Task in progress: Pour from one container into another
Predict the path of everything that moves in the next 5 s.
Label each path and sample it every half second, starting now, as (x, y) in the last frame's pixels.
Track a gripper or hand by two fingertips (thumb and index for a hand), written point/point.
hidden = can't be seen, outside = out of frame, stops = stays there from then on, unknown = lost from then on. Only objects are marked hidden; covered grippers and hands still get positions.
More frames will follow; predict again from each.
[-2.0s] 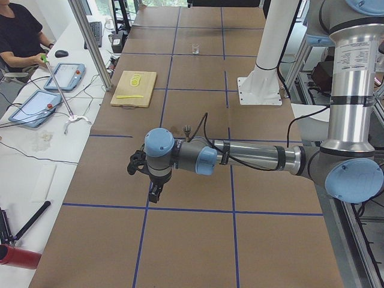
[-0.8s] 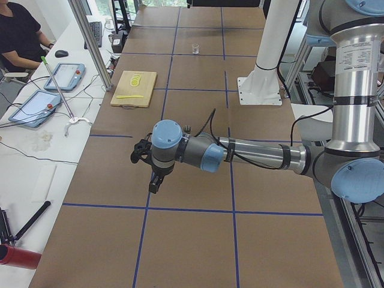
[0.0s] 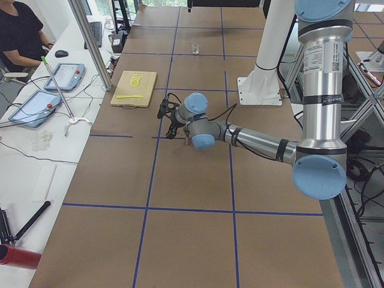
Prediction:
hand on the left: (47, 56)/(49, 59) outside outside outside (48, 41)/(51, 43) (52, 44)/(57, 47) (57, 48)/(63, 51) (61, 50)/(67, 54) stops
robot's left gripper: (169, 132)/(174, 117) (177, 132)/(179, 118) (186, 130)/(188, 116) (191, 136)/(192, 123) (191, 140)/(192, 127) (191, 143)/(191, 130) (189, 141)/(189, 129) (188, 142)/(188, 129) (187, 145)/(188, 132) stops

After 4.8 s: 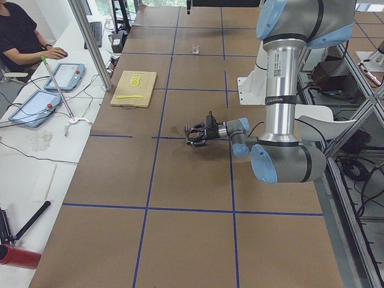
steel jigger: (187, 135) (187, 135) (187, 134) (187, 133) (186, 130) (187, 113) (189, 97) (190, 86) (191, 81) (192, 76) (193, 74)
robot's left gripper: (186, 142)/(187, 133) (186, 141)/(186, 134) (185, 140)/(185, 135) (184, 139)/(184, 136) (183, 130)/(183, 127) (183, 111)/(184, 109) (184, 96)/(185, 94) (188, 87)/(190, 85) (190, 83)/(192, 81) (190, 78)/(192, 76) (191, 78)/(193, 76)
robot's right gripper: (184, 15)/(184, 12) (184, 15)/(184, 12) (184, 15)/(184, 12) (184, 15)/(184, 12) (183, 14)/(183, 11) (183, 14)/(182, 11) (186, 18)/(183, 15) (189, 26)/(186, 22) (193, 32)/(190, 26) (194, 32)/(191, 27) (197, 35)/(193, 30)

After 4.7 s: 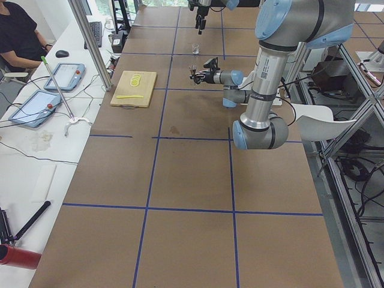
robot's left gripper: (190, 78)/(192, 76) (191, 77)/(193, 76) (191, 76)/(193, 74) (194, 74)/(196, 73) (194, 75)/(196, 74) (193, 73)/(195, 72) stops
robot's right gripper: (195, 33)/(192, 28) (197, 36)/(194, 31) (197, 43)/(197, 37) (197, 45)/(198, 39) (196, 44)/(198, 38) (195, 44)/(197, 39) (194, 46)/(196, 40) (194, 48)/(195, 43) (195, 50)/(196, 44) stops

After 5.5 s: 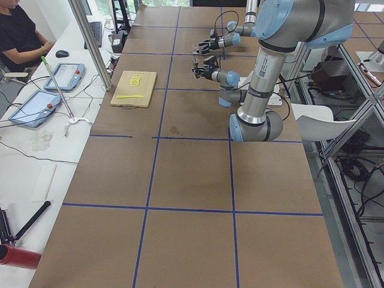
robot's right gripper: (190, 51)/(192, 46) (189, 52)/(191, 46) (189, 52)/(191, 47) (189, 52)/(190, 47) (188, 52)/(189, 48) (188, 52)/(188, 48) (188, 51)/(188, 48) (189, 41)/(188, 38) (188, 44)/(187, 39) (188, 45)/(187, 40) (191, 47)/(189, 42)

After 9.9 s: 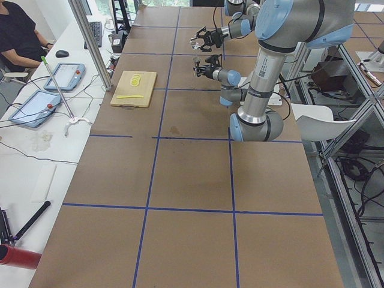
steel jigger: (197, 67) (197, 66) (197, 66) (197, 66) (197, 66) (196, 66) (195, 70) (193, 82) (191, 94) (191, 107) (192, 120)
robot's left gripper: (194, 69)/(196, 68) (194, 68)/(196, 67) (194, 68)/(196, 67) (194, 68)/(196, 67) (194, 68)/(196, 67) (194, 68)/(196, 67) (193, 69)/(195, 67) (190, 75)/(192, 74) (187, 94)/(189, 93) (185, 112)/(186, 110) (187, 127)/(188, 125)

